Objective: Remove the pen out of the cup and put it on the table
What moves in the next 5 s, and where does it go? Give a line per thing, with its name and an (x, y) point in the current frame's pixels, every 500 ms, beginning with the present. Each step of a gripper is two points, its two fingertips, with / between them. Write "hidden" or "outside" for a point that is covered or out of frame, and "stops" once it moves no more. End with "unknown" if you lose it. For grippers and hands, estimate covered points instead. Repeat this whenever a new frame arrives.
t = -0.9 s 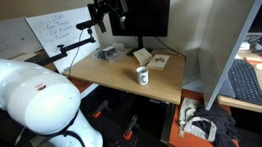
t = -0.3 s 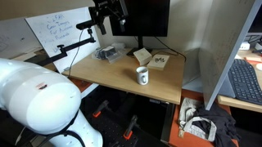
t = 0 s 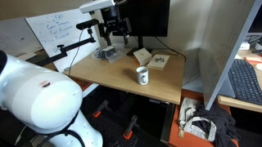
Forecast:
pen with orange cap: (142, 76) (142, 76) (142, 76) (142, 76) (142, 76) (142, 76) (142, 76) (142, 75) (138, 59) (148, 58) (160, 68)
gripper: (126, 44)/(111, 45) (134, 60)/(121, 60) (137, 64)/(131, 64) (142, 69)/(138, 69) (144, 70)/(139, 70) (144, 72)/(140, 72) (143, 73)/(141, 73) (142, 71)/(141, 71) (139, 56)/(138, 56) (145, 52)/(143, 52) (158, 66)/(157, 66)

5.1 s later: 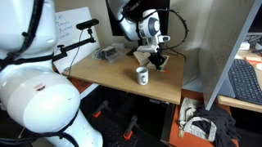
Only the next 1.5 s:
pen with orange cap: (163, 71) (164, 80) (166, 85) (167, 87)
gripper: (159, 69)/(158, 69) (161, 80)/(160, 79) (163, 83)/(159, 81) (165, 72)/(155, 69)

